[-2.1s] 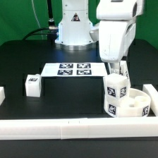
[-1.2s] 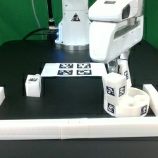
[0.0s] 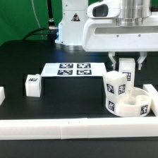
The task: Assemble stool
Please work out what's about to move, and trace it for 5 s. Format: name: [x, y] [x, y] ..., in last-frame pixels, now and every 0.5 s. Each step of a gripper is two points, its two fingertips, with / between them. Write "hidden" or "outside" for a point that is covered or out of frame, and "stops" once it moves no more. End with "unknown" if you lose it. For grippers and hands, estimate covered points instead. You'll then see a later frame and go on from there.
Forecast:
round white stool seat: [128, 102] [128, 102] [127, 102] [125, 101] [120, 99] [119, 98] [118, 97] stops
white stool leg: [116, 88] [115, 87] [113, 86] [109, 84] [103, 79] [103, 78] [103, 76] stops
white stool leg: [126, 76] [127, 76] [128, 76] [130, 76] [131, 76] [132, 77] [133, 77] stops
gripper: [120, 69]/[134, 69] [121, 68]/[135, 70] [125, 68]/[135, 71] [129, 67]/[135, 71] [134, 68]/[133, 71] [135, 67]/[130, 71] [142, 60]/[137, 68] [136, 61]/[144, 68] [133, 64]/[157, 65] [127, 67]/[156, 64] [120, 69]/[149, 63]

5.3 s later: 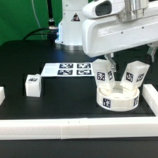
round white stool seat: [118, 97] [115, 97] [112, 98] [115, 97] [120, 97] [124, 96] [126, 97] [126, 97] [127, 98] [126, 98] [125, 98]
white stool leg: [104, 76] [101, 76] [99, 77] [103, 76] [108, 75] [113, 74] [116, 74] [117, 74] stops
white stool leg: [134, 78] [131, 78] [128, 78] [130, 78] [133, 78] [137, 78] [137, 79] stops
gripper: [119, 70]/[146, 63] [124, 73]/[144, 65] [126, 73]/[137, 69] [122, 73]/[134, 69] [122, 72]/[137, 70] [130, 71]/[145, 71] [129, 70]/[142, 71] [132, 70]/[139, 72] [135, 69]/[138, 73] [137, 70]/[134, 73] [138, 69]/[128, 73]

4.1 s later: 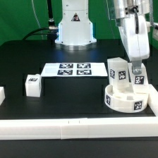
gripper: [135, 69]/[137, 73] [138, 69]/[132, 73] [138, 69]/[128, 73] [141, 66]/[125, 72] [145, 54]/[127, 60] [140, 55]/[138, 59] [133, 57]/[144, 58] [131, 57]/outside [130, 60]/outside [128, 64]/[155, 58] [130, 71]/[155, 64]

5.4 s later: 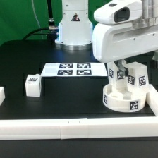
round white stool seat: [124, 98] [124, 98] [124, 97] [124, 97] [124, 97] [123, 97] [122, 96] [122, 95] [120, 93] stops
white stool leg: [117, 74] [117, 74] [117, 74] [117, 74] [117, 74] [118, 74] [120, 73] [121, 73] [120, 72] stops
white stool leg: [137, 80] [137, 80] [138, 80] [139, 80] [141, 80] [141, 81] [140, 83] [139, 82] [137, 80] stops
gripper: [127, 75]/[152, 69] [132, 74]/[145, 71] [131, 74]/[146, 72] [133, 72]/[147, 74] [135, 71]/[146, 74] [137, 71]/[143, 76] [138, 72]/[137, 77] [147, 72]/[140, 76] [149, 70]/[137, 77] [133, 56]/[123, 63] [121, 64]/[121, 71]

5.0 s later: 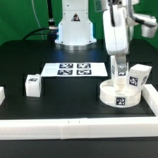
gripper: [121, 64]/[121, 71] [110, 64]/[109, 71] [109, 64]/[110, 71] [99, 65]/[108, 71] [87, 75]/[112, 79] [83, 77]/[112, 79] [47, 81]/[76, 81] [38, 81]/[67, 82] [21, 82]/[48, 83] [24, 82]/[51, 82] [22, 82]/[49, 81]

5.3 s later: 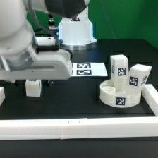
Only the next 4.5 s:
white stool leg: [33, 85] [33, 85] [35, 85] [44, 75] [48, 73] [55, 68] [67, 69] [79, 71] [95, 73] [102, 74]
gripper: [20, 85]/[46, 85] [22, 86]/[47, 87] [26, 88]/[41, 89] [36, 78]/[49, 79] [41, 73]/[54, 74] [46, 71]/[59, 73] [54, 70]/[68, 72] [73, 65]/[88, 67] [86, 67]/[101, 68] [94, 66]/[109, 67]

